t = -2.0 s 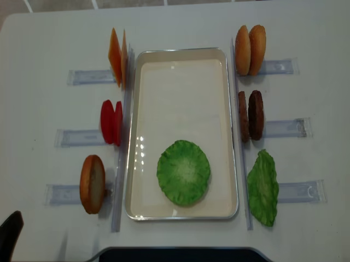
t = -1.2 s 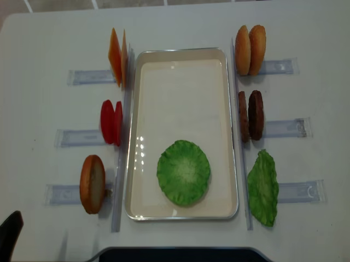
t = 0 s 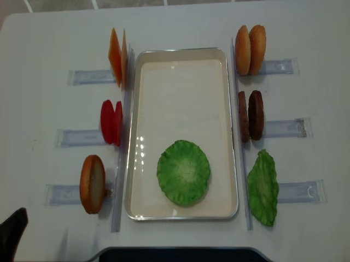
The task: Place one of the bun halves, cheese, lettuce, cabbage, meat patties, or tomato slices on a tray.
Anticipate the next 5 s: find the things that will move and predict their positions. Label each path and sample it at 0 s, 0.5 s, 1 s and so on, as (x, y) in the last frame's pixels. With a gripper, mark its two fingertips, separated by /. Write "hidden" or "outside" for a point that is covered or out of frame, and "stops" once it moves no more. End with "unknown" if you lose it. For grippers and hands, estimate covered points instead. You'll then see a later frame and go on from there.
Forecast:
black robot gripper: (25, 210)/(11, 254) (35, 204)/(25, 237) (38, 172)/(30, 195) (52, 134)/(29, 142) (63, 111)/(30, 117) (70, 106)/(39, 113) (83, 105)/(52, 113) (104, 108)/(75, 114) (124, 116)/(95, 120) (130, 117)/(101, 120) (136, 116)/(107, 119)

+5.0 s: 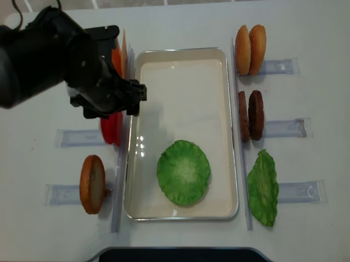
red tomato slice: (118, 123) (118, 123) (118, 123) (118, 124) (118, 124) (124, 127) (130, 131) (151, 144) (166, 148) (177, 160) (185, 165)
black robot gripper: (136, 115)/(107, 118) (138, 120)/(111, 122) (133, 122)/(113, 124) (128, 124)/(114, 125) (120, 126)/(115, 127) (125, 129)/(120, 129) (130, 131)/(125, 132) (148, 145)/(144, 145) (162, 148)/(159, 149) (173, 159)/(170, 160) (182, 164)/(178, 165)

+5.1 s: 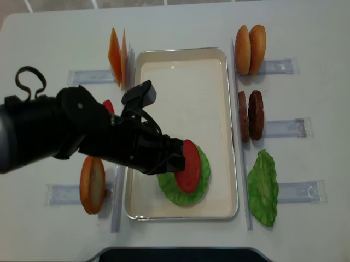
black robot gripper: (184, 165)/(180, 166) (185, 167)/(181, 167) (185, 165)/(182, 166) (186, 165)/(179, 167) (186, 165)/(177, 168) (174, 151)/(162, 153) (158, 132)/(143, 133) (119, 112)/(102, 114) (74, 113)/(54, 116) (57, 127)/(40, 131) (48, 162)/(35, 174)

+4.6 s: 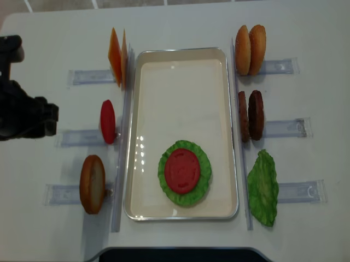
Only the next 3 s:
black robot gripper: (55, 132)/(39, 136) (45, 173)/(34, 188) (31, 191)/(24, 224) (18, 203)/(15, 252) (13, 206)/(10, 259) (11, 207)/(7, 260) (8, 208)/(4, 261)

